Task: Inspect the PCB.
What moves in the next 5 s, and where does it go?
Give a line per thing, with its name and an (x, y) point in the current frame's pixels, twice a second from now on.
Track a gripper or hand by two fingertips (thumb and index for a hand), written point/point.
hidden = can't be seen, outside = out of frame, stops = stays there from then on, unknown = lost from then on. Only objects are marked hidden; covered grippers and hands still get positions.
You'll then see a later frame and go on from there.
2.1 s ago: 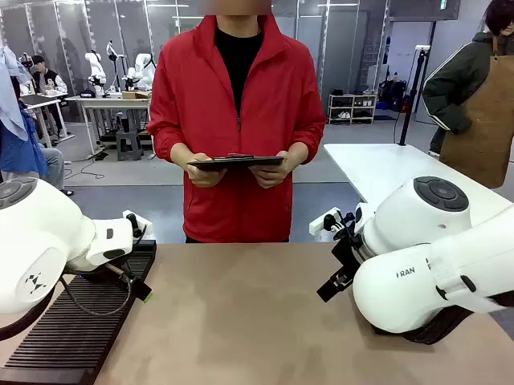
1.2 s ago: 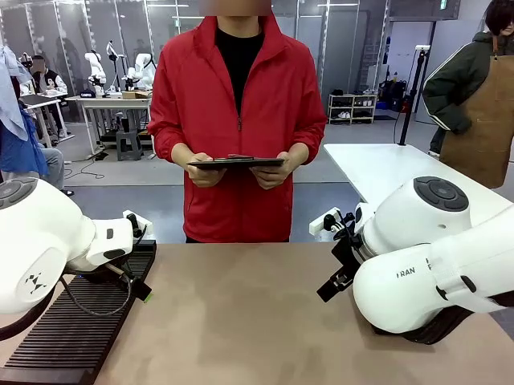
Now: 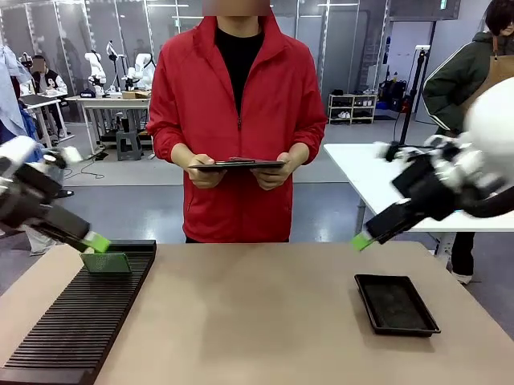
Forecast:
robot's left gripper: (106, 247)/(90, 246) outside/(6, 256) outside outside outside outside outside (26, 265)/(10, 258) (33, 263)/(17, 257) (37, 265)/(22, 255) (53, 263)/(44, 241)
robot's right gripper: (378, 242)/(356, 247) (461, 249)/(461, 229) outside outside stops

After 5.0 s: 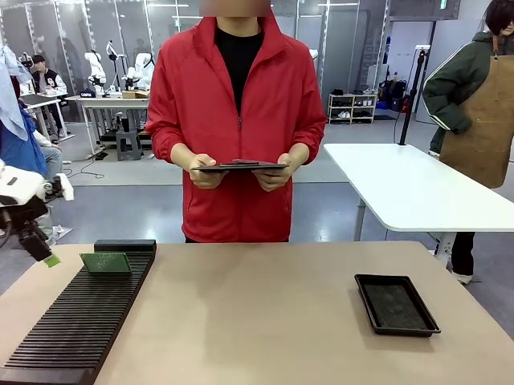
green circuit board: (105, 263) (105, 263) (105, 263) (105, 263) (105, 263) (105, 263) (105, 261) (104, 256) (99, 243) (104, 254) (112, 253)
robot's left gripper: (53, 263)/(44, 241) (64, 254)/(69, 227) (70, 256)/(86, 230) (72, 265)/(89, 239) (82, 272)/(95, 248) (87, 269)/(94, 257) (92, 263)/(92, 263) (90, 260)/(91, 259) (82, 245)/(83, 245) (95, 266)/(95, 266) (100, 266)/(100, 266)

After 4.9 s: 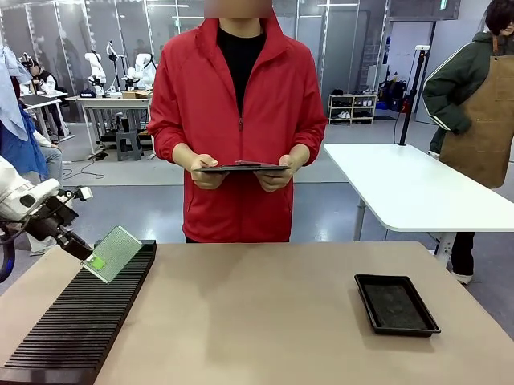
green circuit board: (112, 254) (116, 247) (137, 224) (158, 201) (162, 202) stops
black clipboard with paper: (241, 168) (242, 168) (243, 167) (243, 166) (251, 166) (255, 165) (261, 165) (268, 169) (264, 169) (260, 165) (257, 167)
dark pink pen: (249, 163) (250, 162) (251, 161) (251, 160) (259, 160) (263, 159) (270, 160) (277, 164) (274, 163) (273, 158) (270, 162)
hand on the left: (217, 163)/(229, 174) (218, 162)/(230, 173) (217, 161)/(229, 172) (217, 160)/(229, 172) (218, 160)/(230, 172) (222, 162)/(231, 172) (219, 163)/(230, 175) (192, 171)/(208, 184) (175, 188)/(185, 204) (171, 193)/(179, 209) (174, 193)/(180, 208)
hand on the right: (281, 160)/(255, 172) (281, 160)/(255, 172) (280, 160)/(256, 172) (279, 160)/(257, 171) (283, 160)/(264, 171) (286, 158)/(268, 170) (292, 160)/(274, 170) (297, 162)/(280, 174) (293, 160)/(276, 172) (287, 154)/(270, 168) (283, 157)/(268, 170)
robot's left gripper: (101, 266)/(101, 265) (108, 257)/(108, 257) (136, 224)/(136, 225) (155, 206)/(155, 207) (159, 207)/(159, 208) (160, 207)/(160, 208) (160, 207)/(160, 208) (160, 207)/(160, 208) (160, 207)/(160, 208) (159, 207)/(160, 208) (158, 201)/(160, 214)

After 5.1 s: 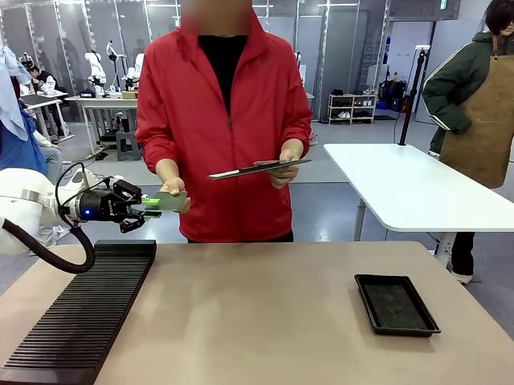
green circuit board: (166, 201) (176, 195) (188, 178) (204, 142) (222, 115) (242, 121) (247, 126) (249, 129) (251, 133) (260, 135) (273, 139)
black clipboard with paper: (257, 168) (260, 175) (261, 179) (259, 178) (258, 176) (256, 172) (258, 170) (260, 168) (263, 167) (273, 168) (283, 172)
dark pink pen: (269, 163) (273, 170) (275, 174) (273, 173) (271, 172) (267, 167) (268, 165) (270, 163) (272, 162) (284, 163) (295, 167)
hand on the left: (174, 192)/(181, 208) (184, 186)/(190, 202) (193, 173)/(199, 187) (203, 148)/(208, 160) (212, 128)/(218, 137) (223, 128)/(230, 128) (226, 128)/(236, 131) (228, 128)/(241, 136) (230, 128)/(247, 140) (244, 130)/(258, 142) (268, 135)/(278, 141)
hand on the right: (283, 158)/(268, 171) (290, 165)/(275, 180) (294, 168)/(278, 185) (292, 168)/(276, 184) (290, 167)/(274, 182) (289, 165)/(273, 178) (290, 163)/(273, 175) (291, 161)/(274, 173) (293, 159)/(275, 171) (303, 160)/(286, 173) (312, 164)/(295, 178)
robot's left gripper: (158, 200)/(159, 216) (153, 193)/(157, 222) (151, 192)/(155, 223) (152, 192)/(155, 223) (152, 192)/(155, 223) (129, 185)/(132, 217) (32, 218)/(44, 257) outside outside stops

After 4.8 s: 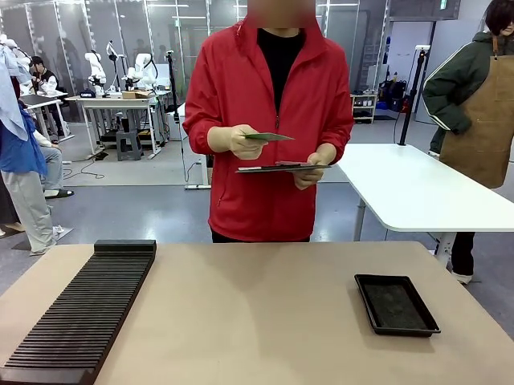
green circuit board: (267, 136) (282, 142) (274, 162) (276, 168) (277, 170) (277, 166) (282, 167) (288, 169) (290, 170) (288, 171) (286, 172)
black clipboard with paper: (281, 168) (287, 178) (269, 184) (269, 185) (268, 184) (268, 182) (272, 183) (278, 184) stops
dark pink pen: (292, 163) (300, 174) (282, 179) (281, 181) (280, 181) (281, 179) (285, 179) (291, 181) (293, 182) hidden hidden
hand on the left: (257, 133)/(267, 143) (285, 137)/(295, 140) (282, 152)/(291, 152) (285, 159)/(294, 159) (287, 162)/(295, 162) (286, 161)/(295, 161) (290, 162)/(299, 162) (296, 164)/(305, 164) (298, 164)/(307, 164) (296, 165)/(304, 167) (292, 165)/(299, 172)
hand on the right: (310, 160)/(293, 173) (314, 172)/(298, 184) (304, 176)/(285, 188) (303, 178)/(285, 190) (302, 178)/(285, 190) (303, 176)/(286, 188) (306, 176)/(289, 189) (310, 177)/(294, 191) stops
robot's right gripper: outside outside outside outside outside (460, 226)/(467, 171) (415, 206)/(416, 151) (344, 190)/(340, 138) (307, 192)/(304, 140) (290, 201)/(286, 151) (279, 192)/(276, 166)

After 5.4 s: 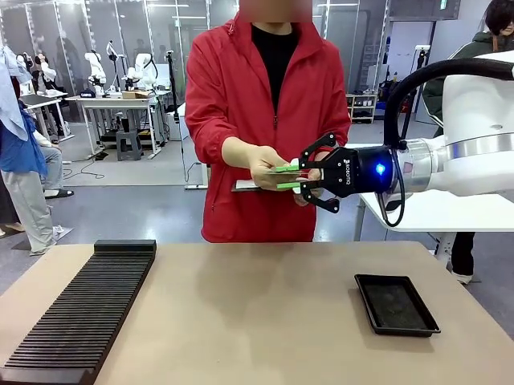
green circuit board: (284, 172) (284, 174) (285, 176) (285, 177) (285, 177) (284, 177) (287, 177) (338, 209) (393, 245) (405, 255) (406, 257)
black clipboard with paper: (278, 186) (277, 188) (277, 190) (275, 192) (269, 196) (261, 198) (261, 198) (266, 190) (269, 180) (265, 181) (262, 184)
dark pink pen: hidden hidden hidden hidden hidden hidden (274, 192) (278, 185) (276, 176) (264, 160) (256, 150)
hand on the left: (289, 165)/(295, 176) (289, 167)/(294, 179) (288, 169)/(294, 183) (288, 171)/(293, 186) (283, 164)/(293, 187) (270, 158)/(292, 187) (254, 160)/(276, 183) (254, 162)/(257, 174) (266, 170)/(274, 172) (261, 159)/(266, 157) (255, 150)/(257, 145)
hand on the right: (311, 178)/(294, 193) (310, 179)/(293, 195) (310, 180)/(292, 197) (308, 182)/(291, 200) (301, 183)/(284, 203) (294, 183)/(278, 204) (294, 184)/(278, 204) (299, 179)/(283, 195) (303, 172)/(284, 184) (299, 172)/(282, 184) (296, 174)/(281, 186)
robot's right gripper: (275, 178)/(275, 175) (276, 175)/(276, 174) (276, 177)/(276, 176) (276, 177)/(276, 176) (276, 177)/(276, 176) (276, 177)/(276, 176) (277, 177)/(277, 176) (340, 215)/(340, 213) (406, 266)/(406, 265) (410, 274)/(409, 273) (413, 270)/(413, 269)

